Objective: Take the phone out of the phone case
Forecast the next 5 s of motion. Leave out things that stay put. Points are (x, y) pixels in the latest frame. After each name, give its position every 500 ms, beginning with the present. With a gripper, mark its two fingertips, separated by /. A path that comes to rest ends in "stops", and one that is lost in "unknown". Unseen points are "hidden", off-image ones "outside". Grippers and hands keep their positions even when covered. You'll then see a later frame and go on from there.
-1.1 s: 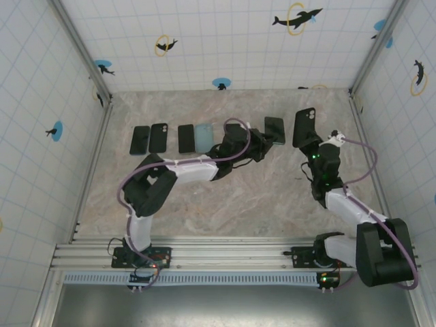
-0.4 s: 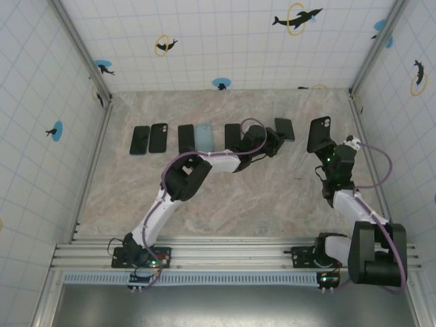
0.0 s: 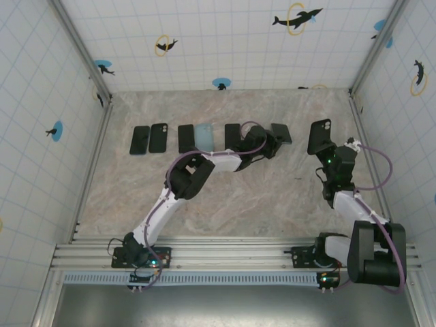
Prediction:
black phone case: (320, 136) (317, 140) (317, 140) (317, 141) (316, 141) (314, 143) (306, 141) (300, 136) stops
robot's left gripper: (284, 140)/(285, 139) (284, 138)/(284, 136) (283, 146)/(285, 140) (282, 152)/(286, 142) (282, 155)/(286, 144) (281, 156)/(285, 144) (275, 130)/(281, 117) (246, 135)/(255, 120) (237, 137)/(245, 122) stops
robot's right gripper: (323, 139)/(324, 140) (322, 142)/(322, 142) (321, 142)/(322, 143) (321, 142)/(321, 143) (320, 143)/(321, 144) (319, 144)/(319, 145) (309, 142)/(309, 143) (304, 135)/(305, 136) (303, 136)/(304, 137) (301, 135)/(302, 137) (303, 135)/(309, 140)

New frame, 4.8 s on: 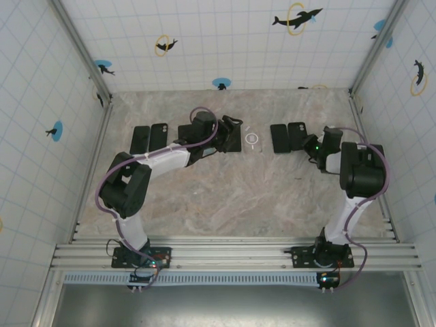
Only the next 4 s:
robot's left gripper: (235, 138)/(242, 122) (236, 138)/(243, 121) (226, 121)/(242, 109) (164, 144)/(186, 143) (140, 166)/(162, 163) (137, 160)/(158, 157) (135, 172)/(157, 169) stops
robot's right gripper: (301, 137)/(305, 141) (306, 136)/(312, 141) (291, 123)/(304, 130) (295, 149)/(315, 153) (297, 156)/(320, 158) (297, 169)/(319, 170) (298, 168)/(321, 169) (297, 165)/(319, 165) (299, 166)/(323, 167)

